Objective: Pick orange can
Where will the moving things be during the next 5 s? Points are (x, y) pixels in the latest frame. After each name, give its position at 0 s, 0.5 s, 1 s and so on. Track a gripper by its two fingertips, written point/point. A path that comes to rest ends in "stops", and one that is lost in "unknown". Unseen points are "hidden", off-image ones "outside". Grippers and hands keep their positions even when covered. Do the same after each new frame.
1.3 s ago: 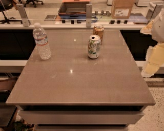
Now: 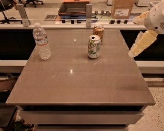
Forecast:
7up can: (94, 47) (94, 47) (94, 47) (94, 47) (94, 47) (94, 47) (94, 47) (93, 46) (92, 46) (92, 46) (90, 46)
robot gripper: (130, 55)/(134, 20) (125, 51)/(132, 19) (120, 46)/(130, 18) (116, 46)/(126, 21) (116, 45)/(127, 21) (110, 42)/(122, 19) (105, 41)/(117, 19) (101, 42)/(113, 21) (100, 42)/(112, 22) (99, 42)/(112, 24) (97, 42)/(110, 24)

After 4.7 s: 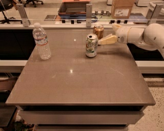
orange can: (98, 35) (98, 35) (98, 35) (97, 35) (95, 35) (94, 36) (93, 36) (93, 34) (95, 29) (96, 22) (98, 14)
7up can: (91, 46) (90, 46) (88, 47) stops
robot gripper: (99, 42)/(112, 25) (96, 42)/(108, 24) (92, 41)/(104, 24) (90, 40)/(99, 26) (88, 39)/(94, 29) (87, 37)/(90, 31) (86, 37)/(89, 31) (87, 35)/(90, 29) (88, 31)/(91, 25) (89, 24)/(93, 19) (91, 17)/(94, 11)

